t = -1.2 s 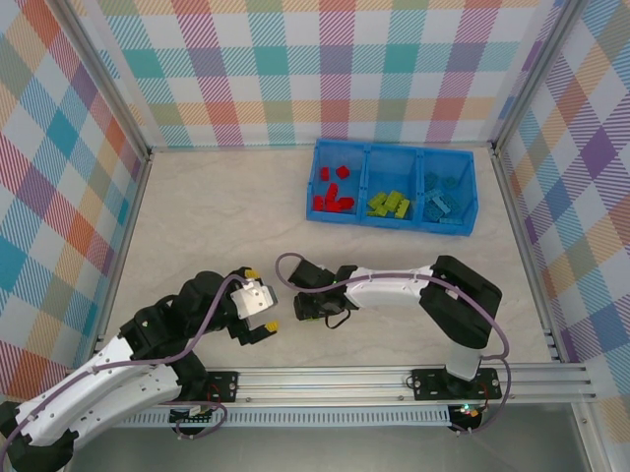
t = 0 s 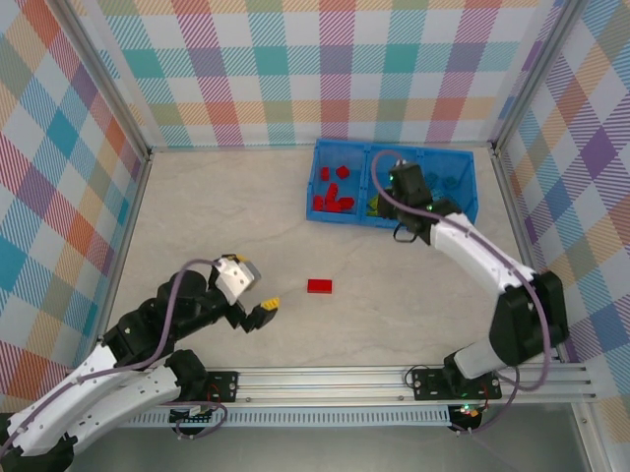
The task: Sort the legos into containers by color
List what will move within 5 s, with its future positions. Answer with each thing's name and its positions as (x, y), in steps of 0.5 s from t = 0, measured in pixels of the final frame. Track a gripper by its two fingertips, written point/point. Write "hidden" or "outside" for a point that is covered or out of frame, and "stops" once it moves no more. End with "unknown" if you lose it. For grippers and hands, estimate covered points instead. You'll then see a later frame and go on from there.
large red lego brick: (319, 286) (319, 286) (319, 286) hidden hidden hidden hidden hidden (345, 189) stops
robot's left gripper: (251, 264)/(277, 297) (254, 257)/(287, 273) (275, 273)/(310, 276) (308, 277)/(342, 281) (304, 280)/(332, 282) (311, 280)/(332, 282) (328, 185)/(348, 184) (332, 166)/(356, 163) (311, 178)/(340, 174) (226, 224)/(265, 226) (189, 246)/(227, 243)
robot's right gripper: (384, 201)/(395, 202) (372, 175)/(392, 176) (374, 221)/(404, 222) (373, 276)/(398, 281) (372, 286)/(396, 292) (367, 294)/(396, 296) (379, 268)/(409, 269) (381, 265)/(411, 265) (386, 261)/(420, 261) (419, 242)/(455, 246) (418, 226)/(451, 227)

